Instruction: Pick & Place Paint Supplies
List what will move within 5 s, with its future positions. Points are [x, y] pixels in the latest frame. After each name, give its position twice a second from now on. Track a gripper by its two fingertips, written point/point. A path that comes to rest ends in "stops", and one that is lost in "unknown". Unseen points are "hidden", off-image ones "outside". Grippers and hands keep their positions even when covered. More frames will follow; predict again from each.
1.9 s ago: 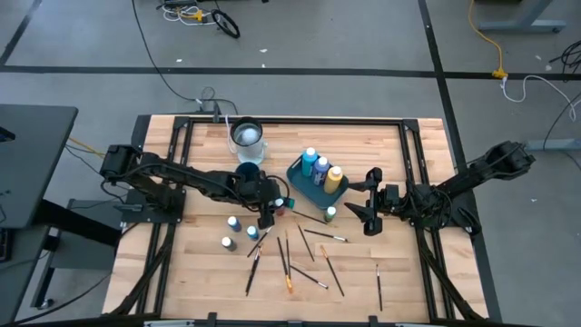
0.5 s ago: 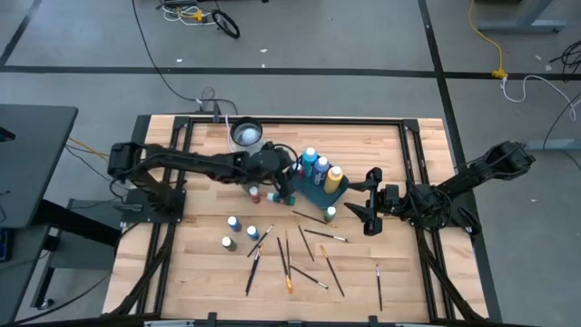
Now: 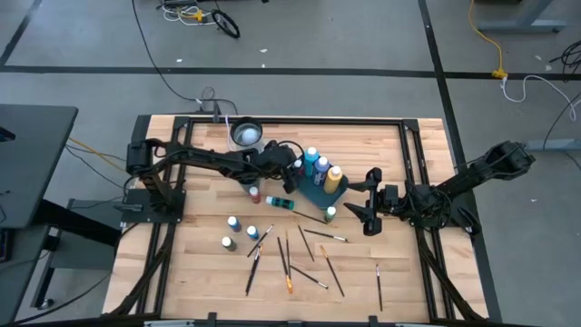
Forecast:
robot's left gripper: [296, 161]/[299, 167] [296, 159]/[300, 166] [297, 157]/[301, 166] [296, 158]/[301, 169] [267, 177]/[270, 187] [259, 187]/[263, 198] [257, 203]/[263, 210] [257, 191]/[264, 196] [254, 220]/[258, 230] stops

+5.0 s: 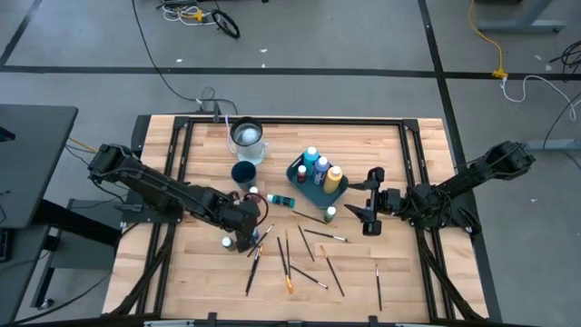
small sky blue paint bottle: [252, 233] hidden [231, 194] [228, 195] hidden hidden hidden [231, 195] [233, 193] stops
small green paint bottle: [330, 214] [330, 214] [330, 214] [330, 214] [330, 214] [330, 214] [329, 216] [327, 208] [339, 193] stops
robot's left gripper: [250, 222]/[253, 231] [253, 227]/[255, 237] [250, 221]/[253, 231] [262, 212]/[264, 222] [267, 210]/[268, 220] [268, 206]/[269, 216] stops
robot's right gripper: [344, 204]/[346, 186] [343, 205]/[345, 186] [344, 205]/[345, 186] [339, 210]/[340, 192] [331, 214]/[332, 198] [321, 215]/[324, 200] [322, 215]/[323, 209] [323, 205]/[324, 198] [333, 191]/[336, 184] stops

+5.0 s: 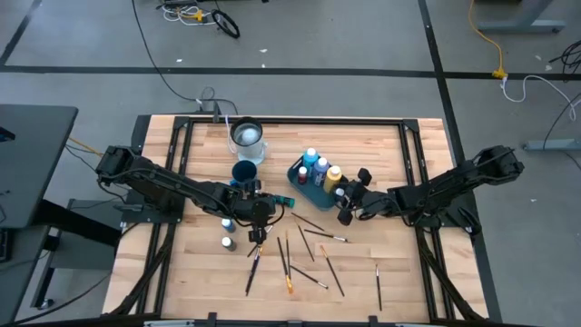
robot's left gripper: [271, 206]/[272, 217] [271, 206]/[272, 217] [275, 207]/[276, 217] [281, 212]/[281, 222] [267, 200]/[272, 209] [250, 189]/[258, 194] [250, 184]/[258, 189] [250, 186]/[258, 191] [251, 184]/[259, 189] [252, 187]/[260, 191] [255, 186]/[261, 190]
robot's right gripper: [330, 193]/[333, 186] [329, 194]/[333, 184] [330, 213]/[330, 200] [331, 220]/[330, 207] stops

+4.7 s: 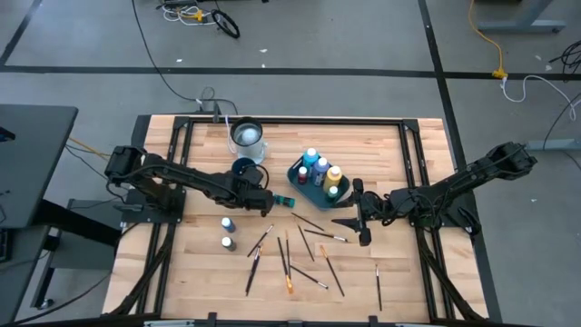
small red paint bottle: hidden hidden [290, 184] [298, 179] [304, 176] stops
small teal paint bottle: [281, 201] [288, 205] [295, 210] [296, 210] [297, 204] stops
robot's left gripper: [254, 185]/[262, 189] [257, 187]/[263, 191] [282, 180]/[287, 186] [294, 173]/[299, 179] [294, 165]/[298, 171] [294, 168]/[298, 175] [298, 163]/[303, 172] [294, 162]/[299, 172] [286, 194]/[288, 205] [291, 189]/[294, 200] [289, 162]/[294, 172]
robot's right gripper: [331, 220]/[330, 208] [331, 220]/[330, 208] [331, 220]/[330, 207] [331, 220]/[330, 207] [331, 221]/[330, 208] [331, 221]/[330, 208] [331, 221]/[330, 208] [330, 221]/[329, 209] [335, 228]/[333, 215] [359, 215]/[359, 203] [362, 211]/[363, 199]

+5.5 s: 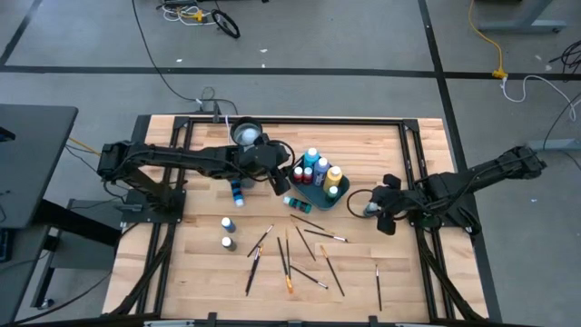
small turquoise paint bottle: [370, 210] [357, 202] [344, 193] [335, 189] [338, 193] [342, 188] hidden hidden [340, 185] stops
robot's left gripper: [289, 156]/[294, 165] [290, 157]/[294, 166] [289, 161]/[292, 171] [279, 151]/[283, 161] [275, 145]/[280, 156] [276, 147]/[280, 157] [276, 147]/[280, 157] [276, 147]/[280, 157] [276, 147]/[281, 158] [286, 182]/[287, 193] [278, 218]/[277, 229]
robot's right gripper: [369, 212]/[370, 202] [370, 215]/[371, 207] [344, 221]/[342, 213] [326, 196]/[328, 187] [338, 198]/[341, 189] [342, 187]/[345, 179] [340, 188]/[344, 180] [337, 182]/[343, 170] [335, 187]/[339, 175] [317, 217]/[317, 204] [317, 225]/[316, 213]

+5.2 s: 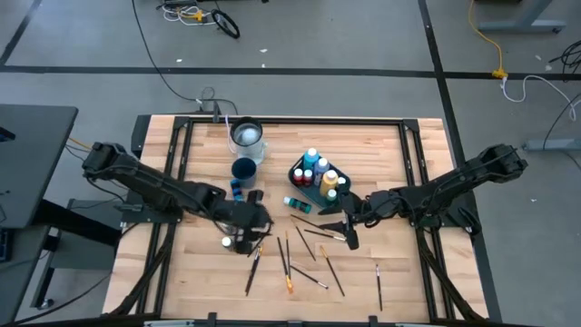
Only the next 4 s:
small dark blue paint bottle: hidden hidden [228, 225] [228, 225] [228, 223] [241, 215] [265, 204] [300, 194] [306, 185]
robot's left gripper: [272, 224]/[270, 235] [253, 215]/[250, 227] [239, 211]/[236, 222] [236, 220]/[233, 231] [231, 216]/[229, 226] [238, 209]/[237, 216] [262, 199]/[261, 208] [301, 186]/[303, 194] [307, 176]/[310, 183]

